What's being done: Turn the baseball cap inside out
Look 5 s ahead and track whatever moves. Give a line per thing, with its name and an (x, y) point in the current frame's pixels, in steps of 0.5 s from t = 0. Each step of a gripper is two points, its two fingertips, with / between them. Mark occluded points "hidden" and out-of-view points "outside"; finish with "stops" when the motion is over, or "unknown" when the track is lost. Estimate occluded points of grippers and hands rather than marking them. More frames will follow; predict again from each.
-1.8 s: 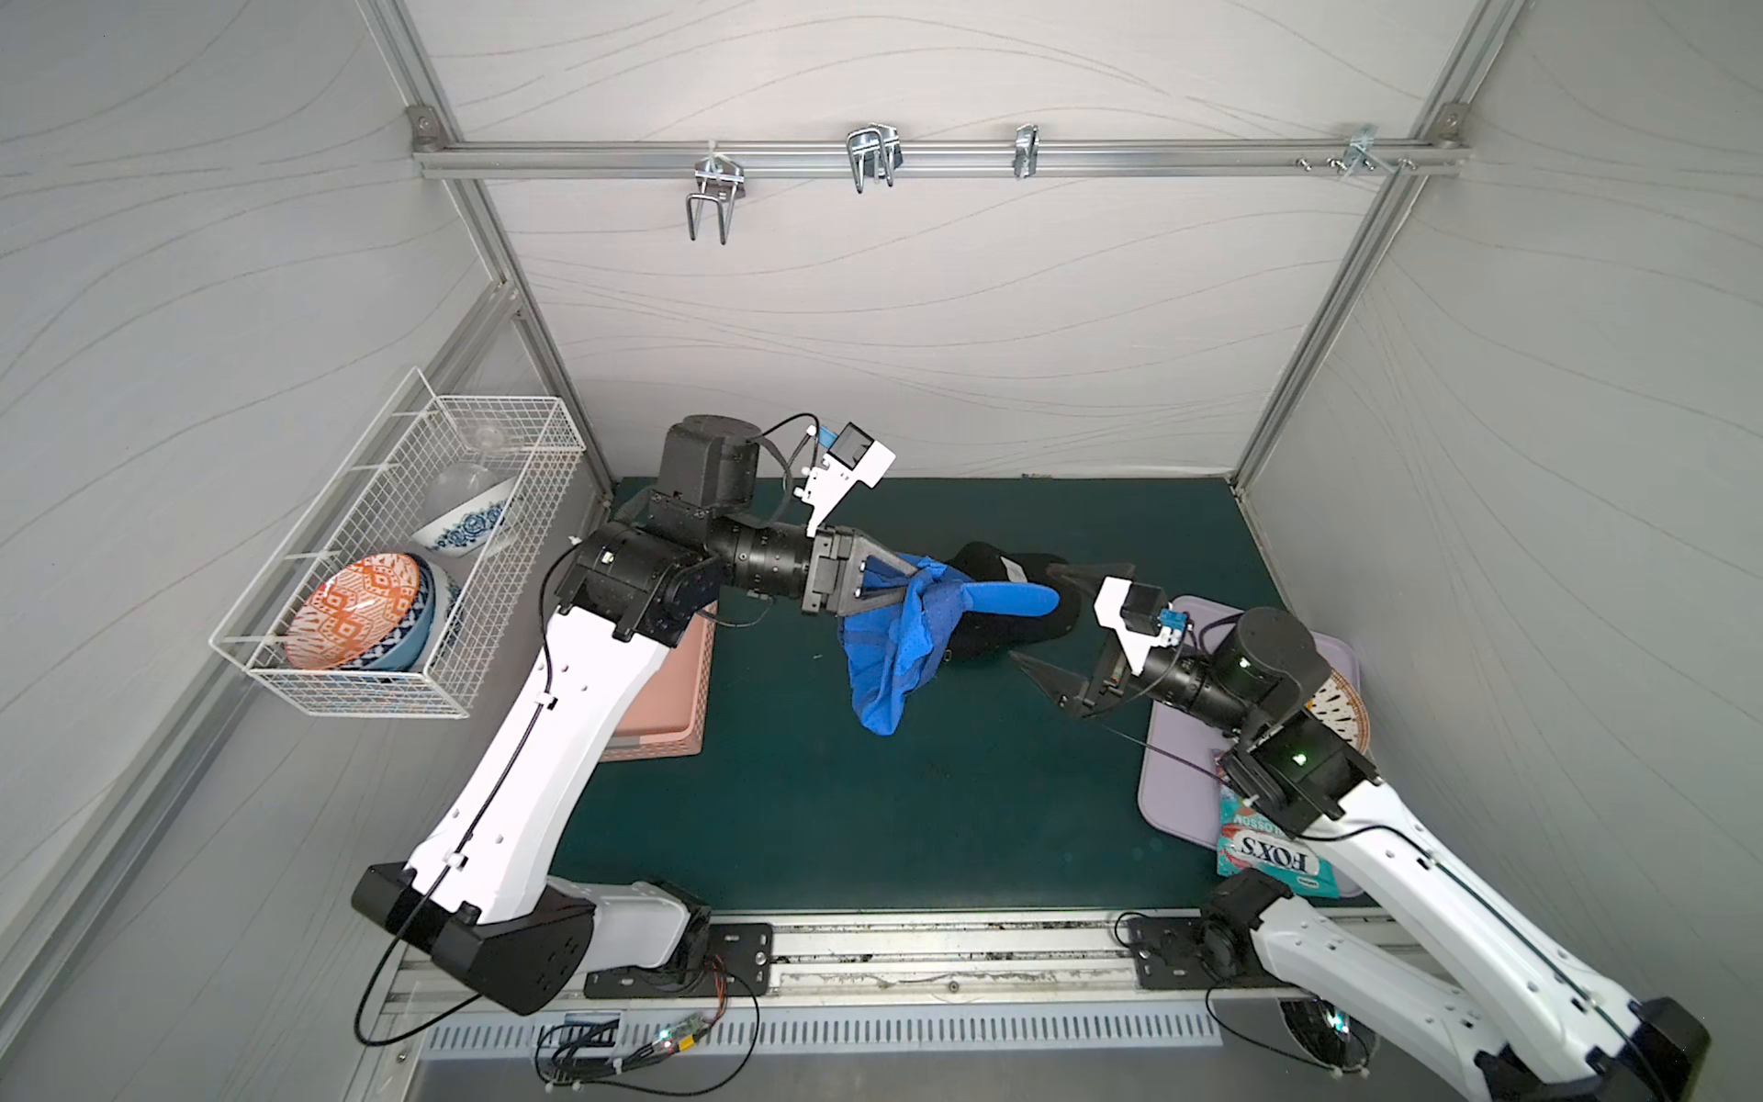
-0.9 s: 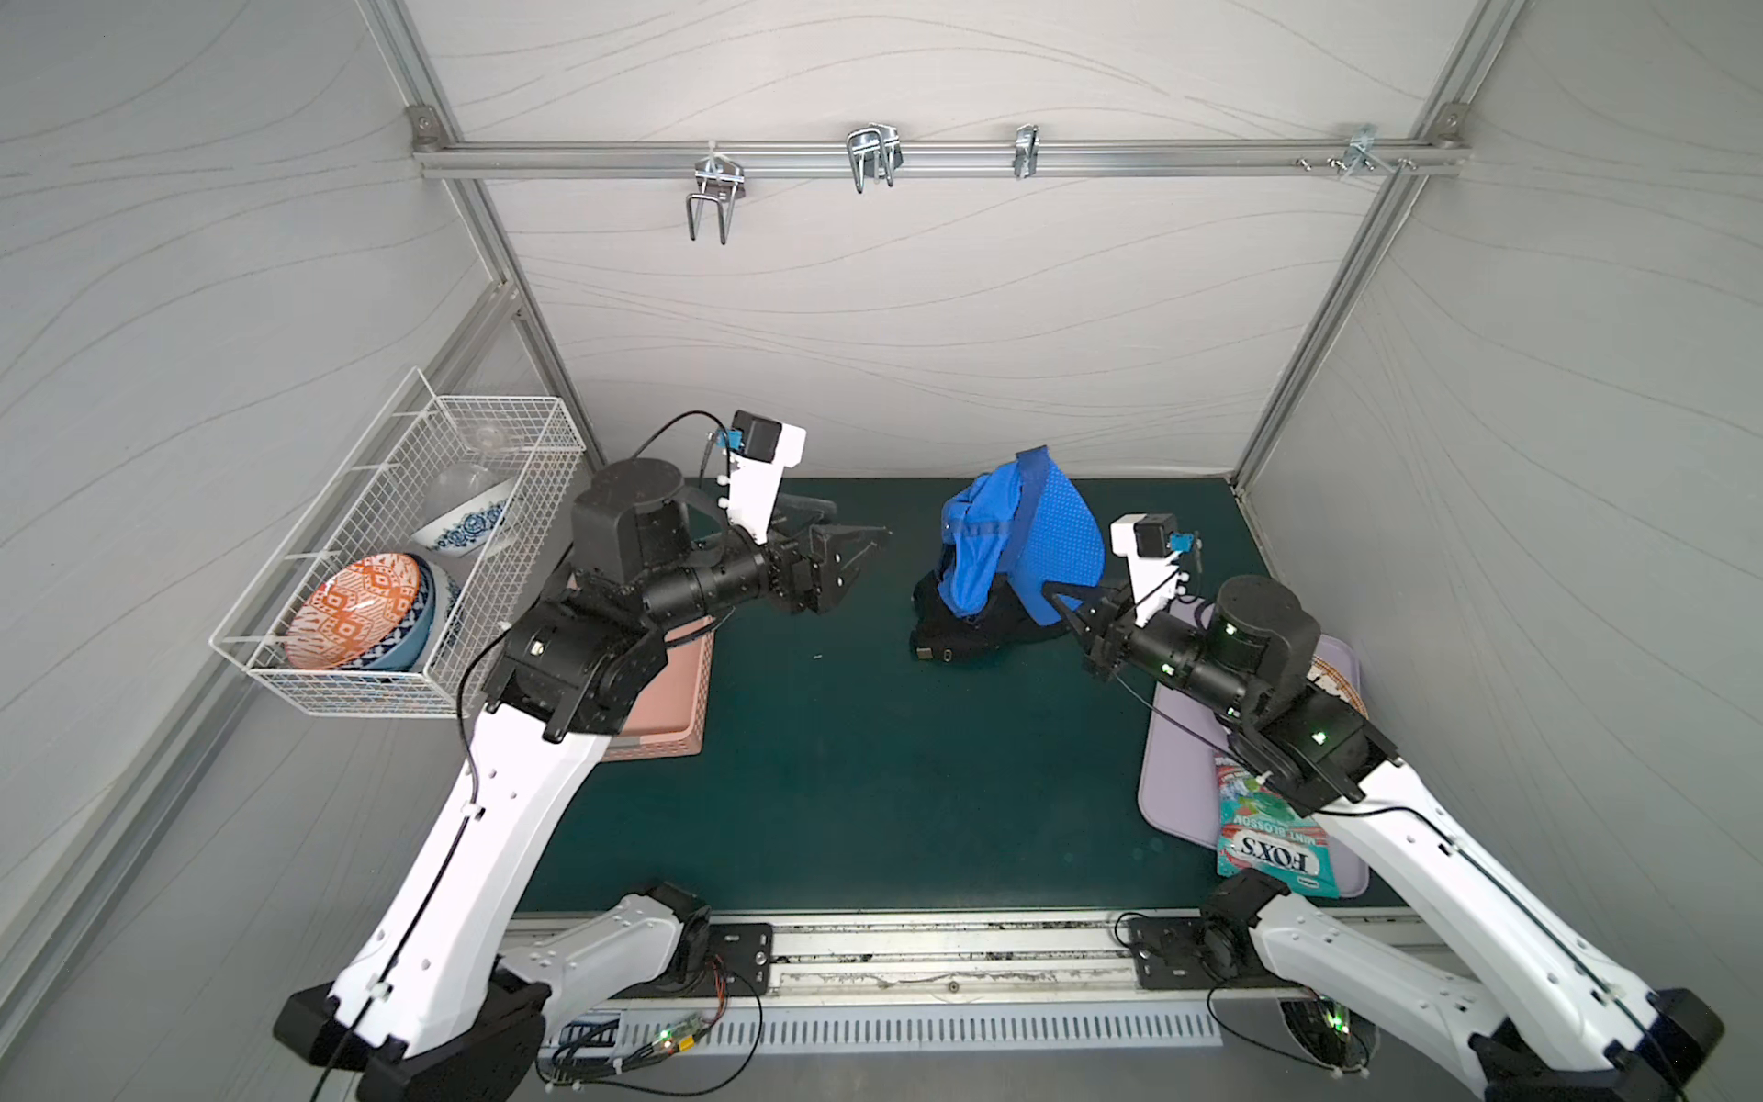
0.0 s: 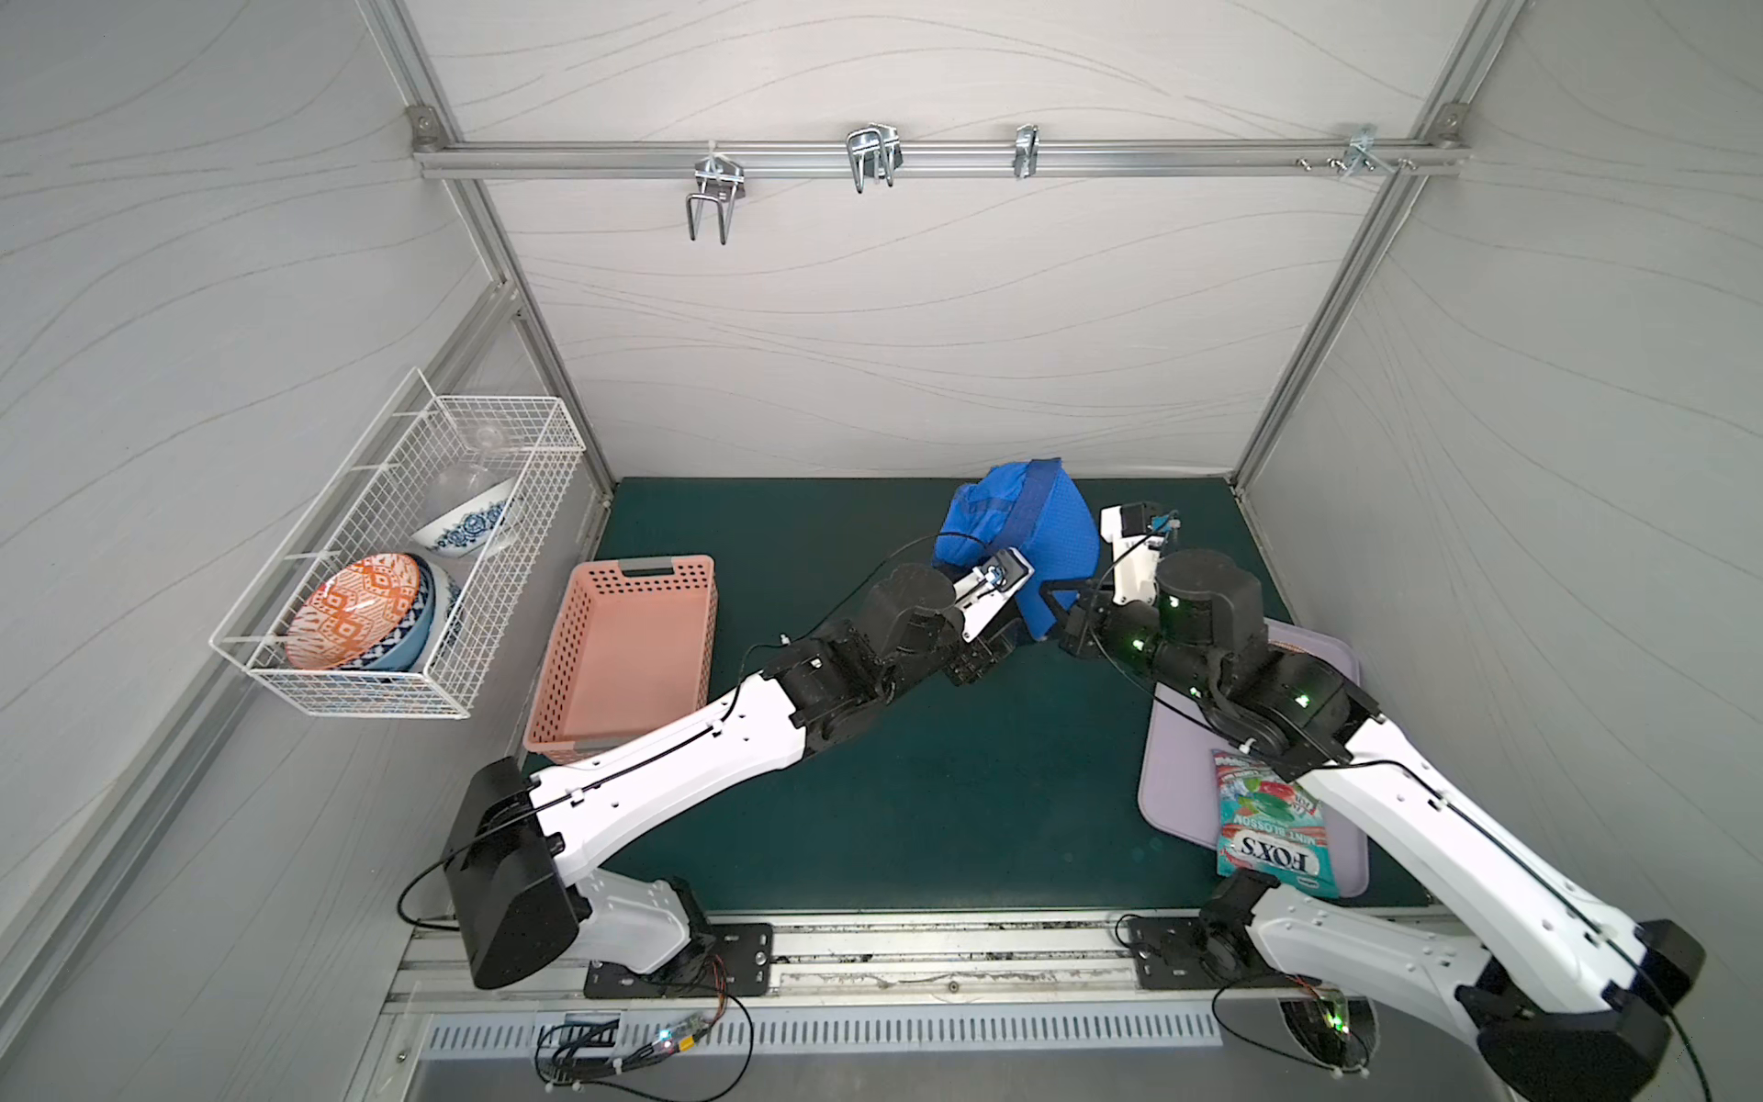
blue baseball cap: (1022, 545) (1003, 559) (977, 610) (1000, 623) (1012, 622) (999, 635) (990, 650) (974, 654) (973, 655) (982, 653) (997, 625)
robot's left gripper: (976, 574)/(1014, 620) (934, 551)/(936, 553) (845, 561)/(847, 562) (801, 586)/(846, 606) (873, 602)/(917, 659) (930, 549)/(973, 604) (929, 580)/(929, 581) (921, 679)/(921, 681) (928, 694)/(923, 701) (866, 593)/(887, 621) (820, 585)/(853, 607)
robot's right gripper: (1048, 587)/(1049, 587) (1042, 605)/(1042, 605) (1061, 640)/(1061, 640) (1064, 661)/(1064, 661) (1053, 649)/(1054, 649) (1042, 664)/(1043, 663) (1062, 687)/(1062, 687) (1066, 668)/(1066, 667) (1064, 656)/(1064, 655) (1079, 682)/(1079, 681) (1078, 642)/(1078, 642)

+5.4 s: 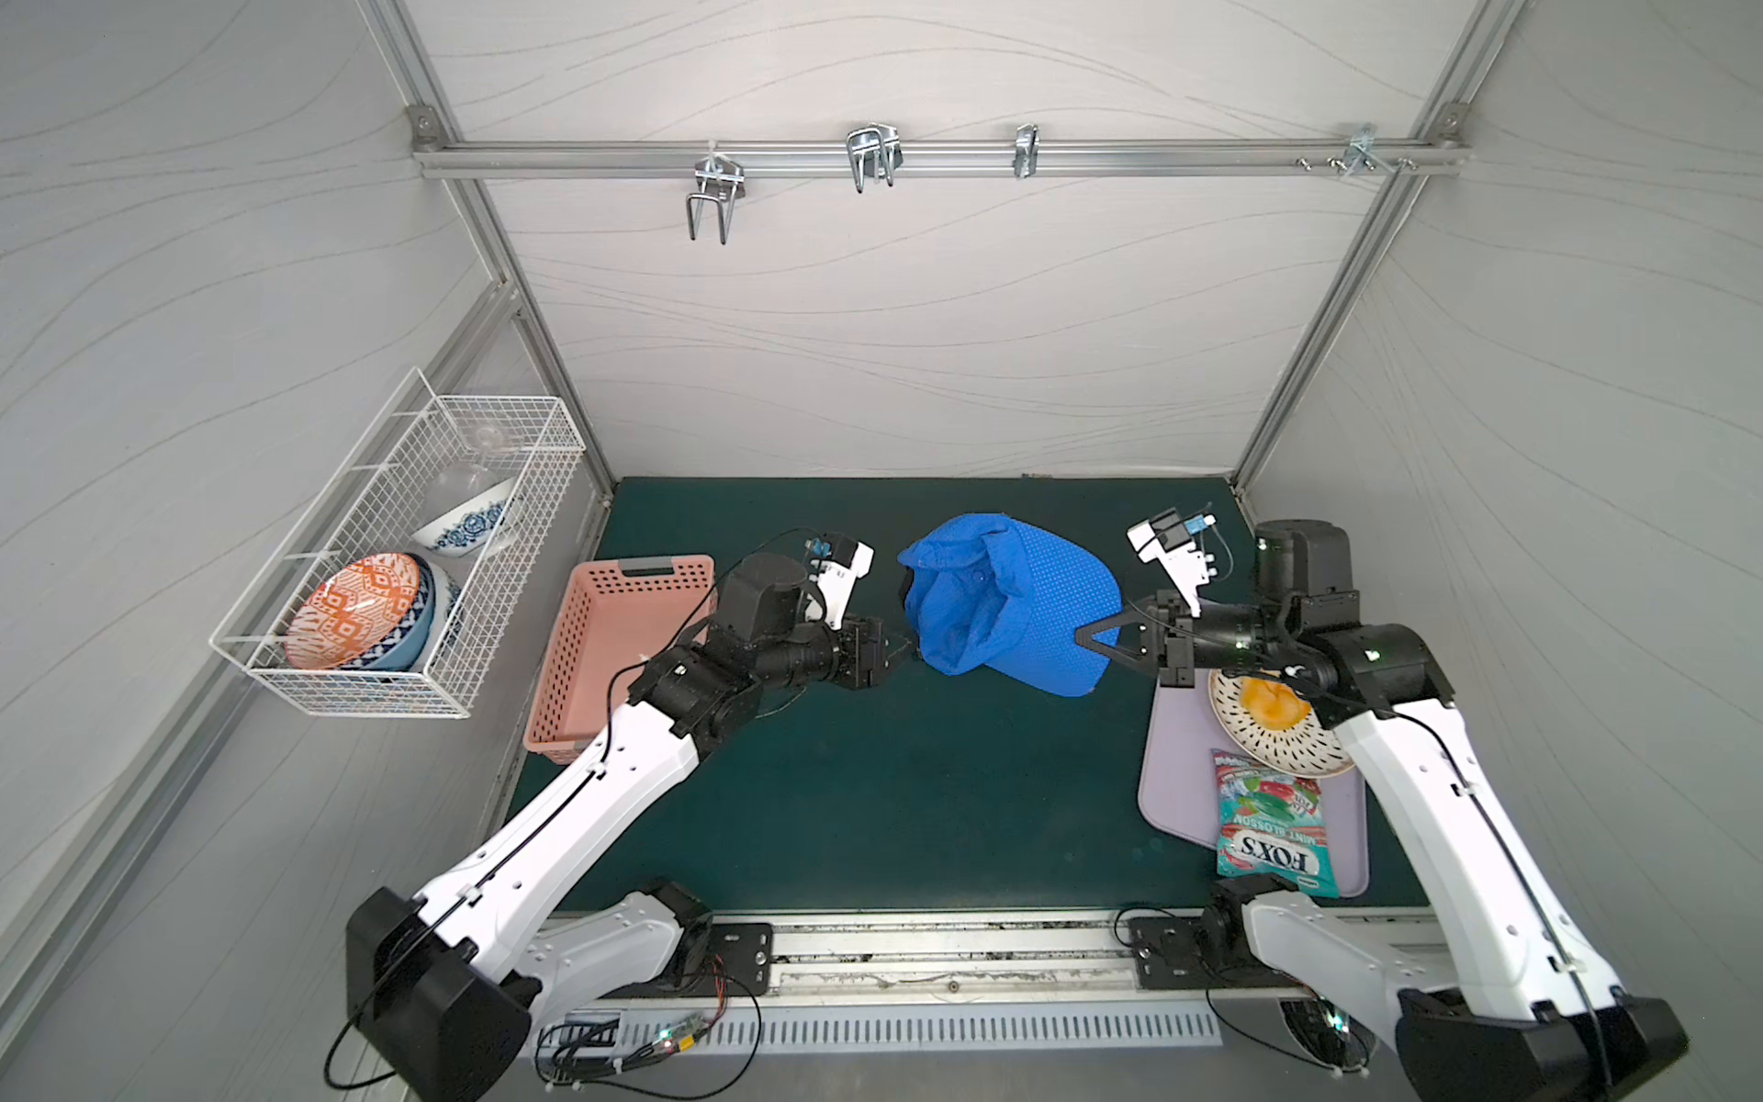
blue baseball cap: (1008, 601) (1016, 604) (1023, 608) (1030, 612) (997, 632) (972, 649) (988, 644) (1002, 619) (1013, 578) (1022, 552) (1020, 551)
robot's left gripper: (889, 632)/(920, 641) (944, 602)/(949, 604) (856, 608)/(857, 609) (838, 576)/(873, 596) (921, 581)/(950, 623) (883, 579)/(888, 587) (825, 574)/(866, 614) (885, 642)/(935, 689) (909, 634)/(965, 666) (933, 569)/(993, 584) (915, 556)/(928, 555)
robot's right gripper: (1078, 634)/(1078, 634) (1077, 643)/(1077, 643) (1088, 625)/(1088, 625) (1089, 635)/(1089, 635) (1065, 660)/(1065, 660) (1061, 668)/(1061, 668) (1058, 635)/(1058, 635) (1051, 610)/(1051, 611) (1069, 551)/(1069, 552) (1080, 545)/(1079, 546) (1086, 555)/(1086, 556)

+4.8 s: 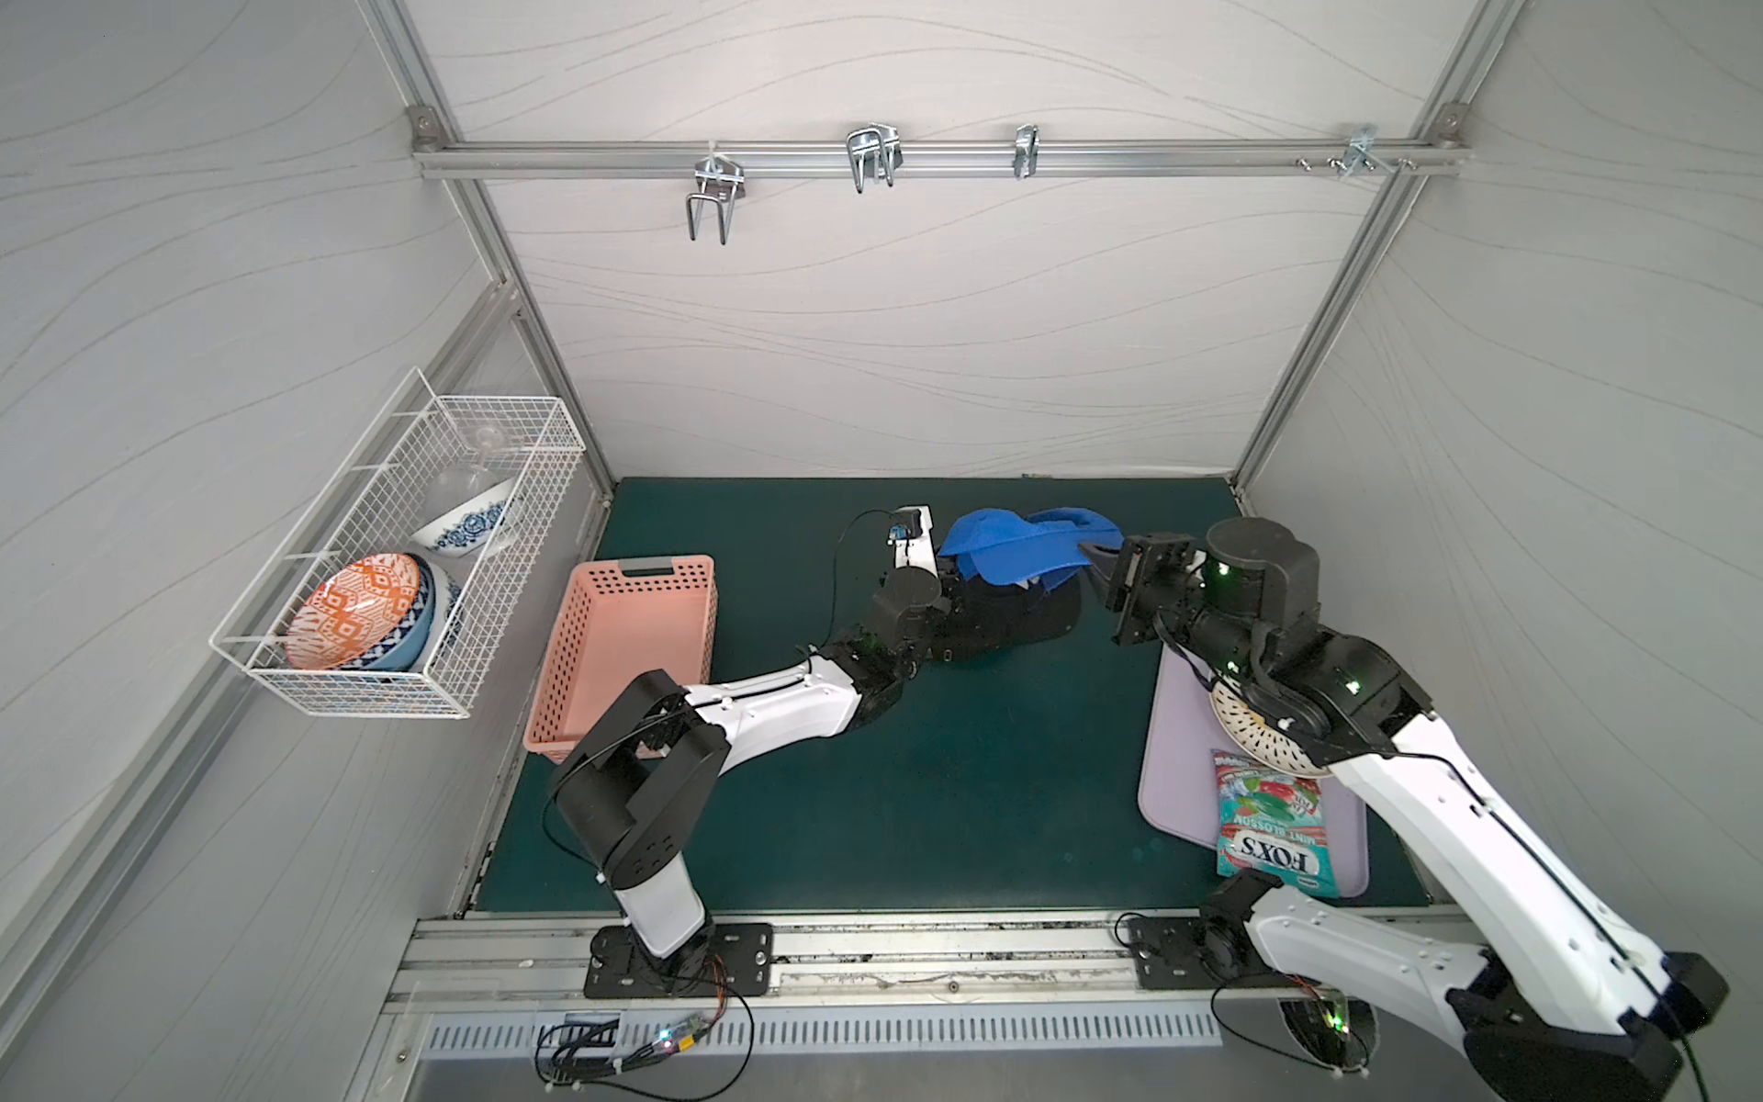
blue baseball cap: (1027, 545) (1005, 562) (1044, 565) (994, 650) (989, 683) (983, 680) (979, 680) (960, 688) (939, 711) (881, 738) (930, 750)
robot's left gripper: (943, 547)/(953, 547) (868, 575)/(921, 577) (819, 636)/(875, 663) (878, 636)/(904, 665) (898, 643)/(917, 665) (911, 640)/(911, 640) (881, 675)/(881, 676) (839, 651)/(857, 668) (752, 613)/(812, 632) (753, 611)/(812, 628) (772, 634)/(825, 650)
robot's right gripper: (1086, 548)/(1086, 549) (1083, 555)/(1083, 556) (1077, 579)/(1078, 580) (1076, 676)/(1076, 675) (1070, 702)/(1070, 701) (1073, 703)/(1073, 702) (1075, 702)/(1075, 701) (1093, 672)/(1093, 672) (1028, 702)/(1028, 703) (958, 717)/(959, 717) (1010, 717)/(1016, 723)

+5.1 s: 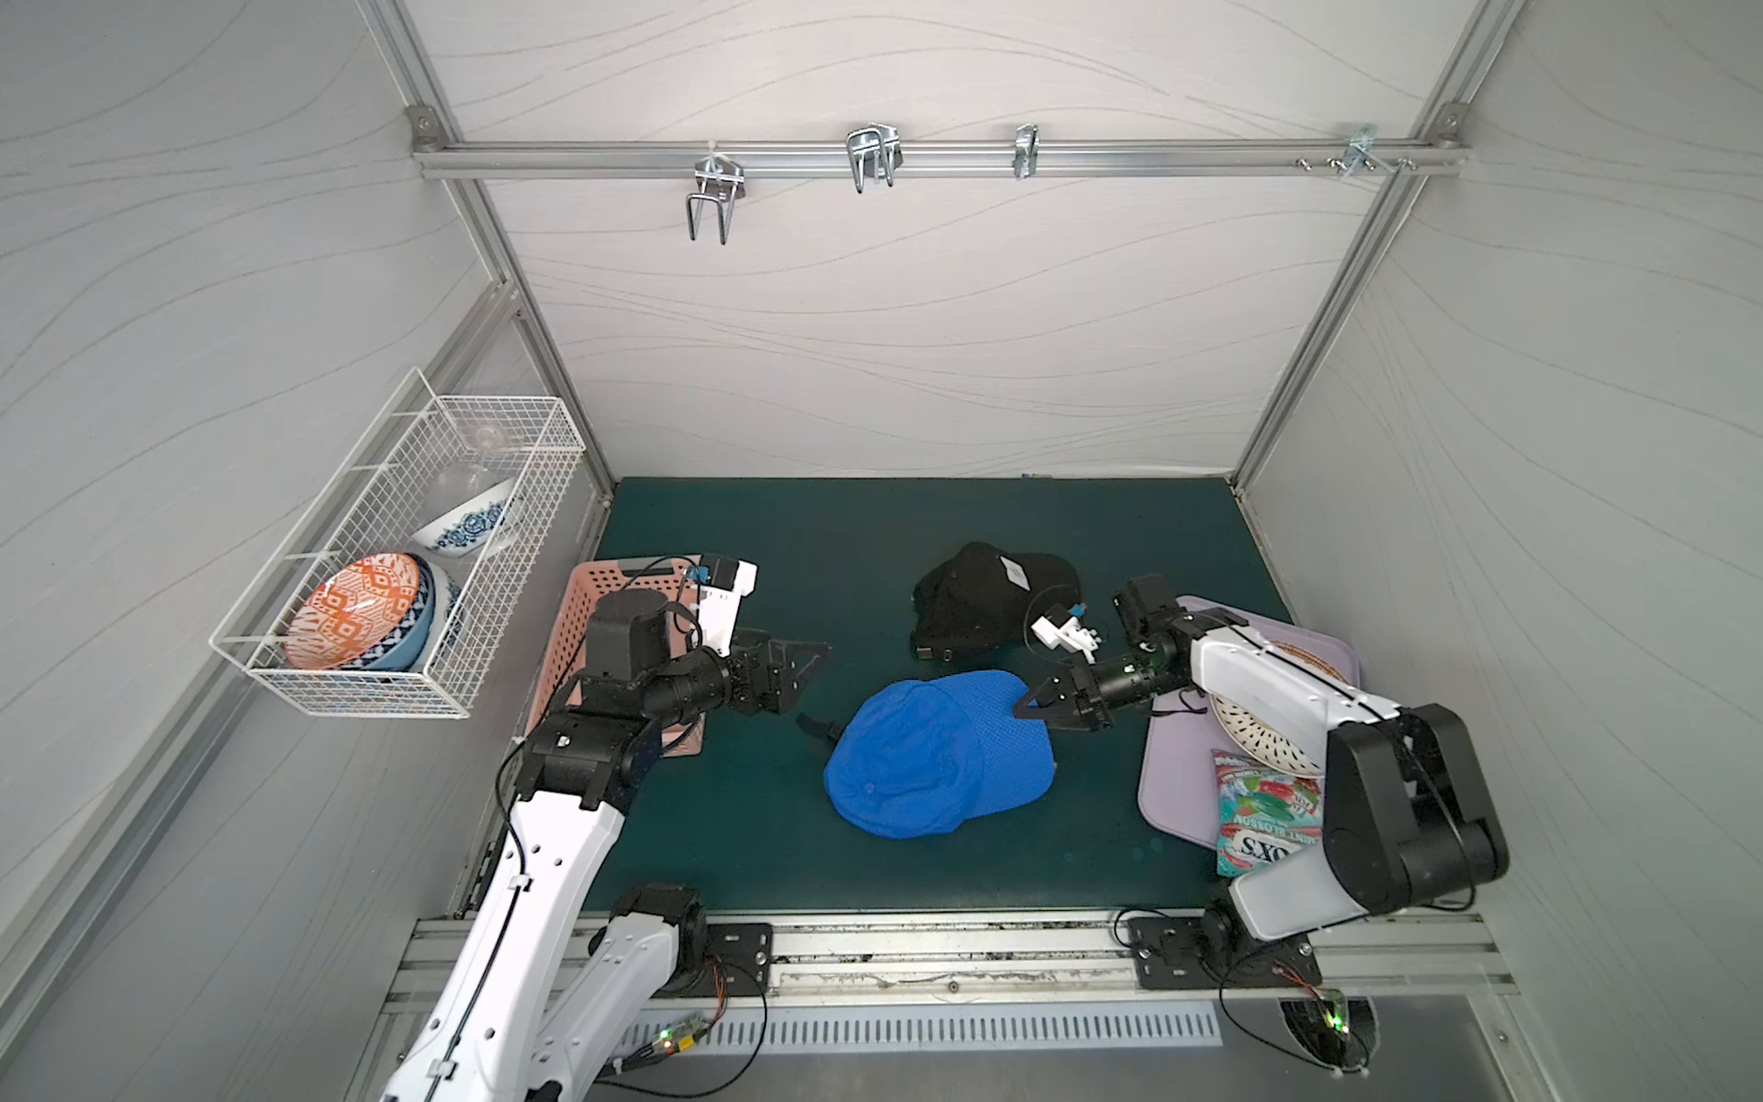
robot's left gripper: (774, 636)/(826, 652) (797, 699)/(844, 713) (835, 757)/(879, 755) (883, 742)/(883, 742) (868, 721)/(869, 721) (805, 725)/(852, 728) (811, 739)/(839, 731) (819, 732)/(837, 726) (830, 739)/(838, 736) stops
robot's right gripper: (1018, 713)/(1025, 720) (1065, 710)/(1095, 724) (1055, 751)/(1091, 772) (1044, 752)/(1071, 771) (1043, 749)/(1069, 768) (1001, 734)/(1031, 721) (904, 739)/(920, 709) (890, 721)/(890, 721) (896, 729)/(902, 704) (897, 731)/(897, 729) (906, 707)/(906, 707)

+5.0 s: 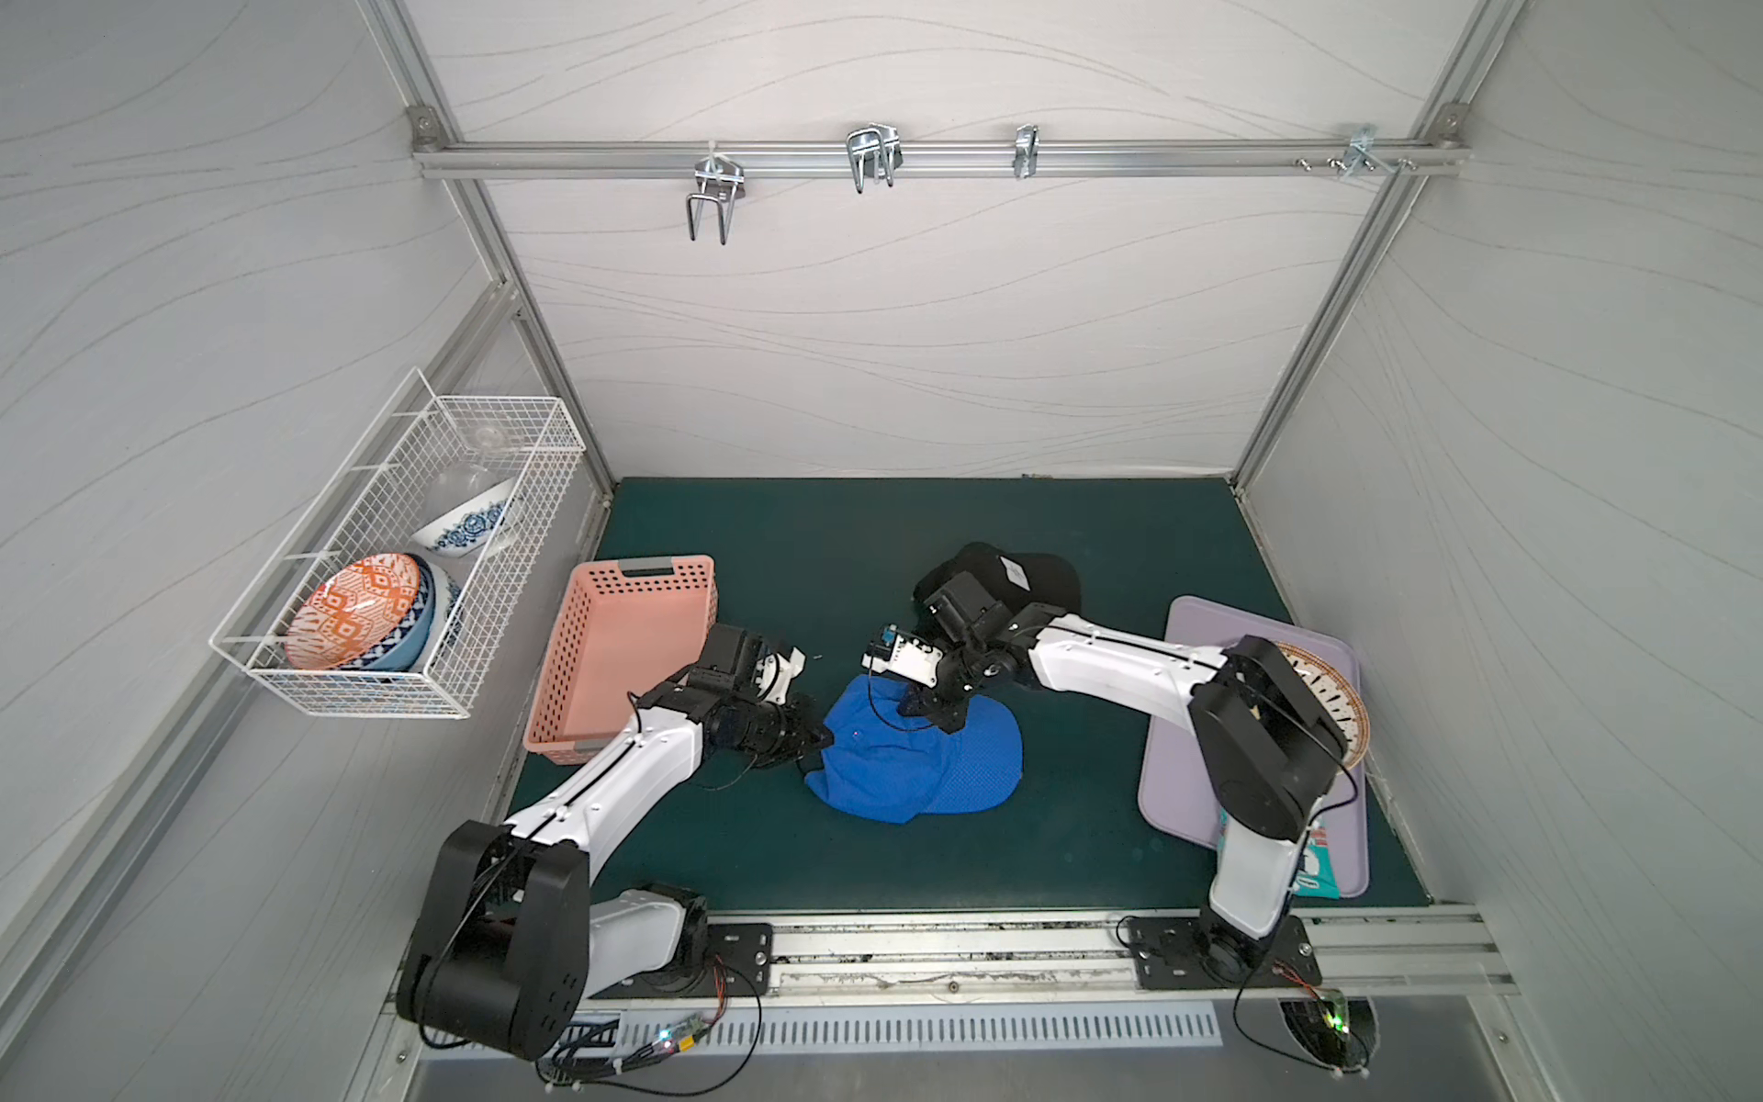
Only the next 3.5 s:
robot's left gripper: (831, 740)/(834, 739) (839, 729)/(840, 728) (797, 710)/(837, 708) (786, 700)/(836, 702) (683, 635)/(753, 627) (676, 658)/(743, 651) (679, 624)/(744, 619) (682, 626)/(746, 621)
robot's right gripper: (906, 707)/(906, 707) (917, 704)/(917, 704) (937, 684)/(937, 684) (934, 683)/(960, 655) (1109, 614)/(1172, 610) (1162, 669)/(1228, 683) (1138, 621)/(1198, 627) (1137, 618)/(1198, 623)

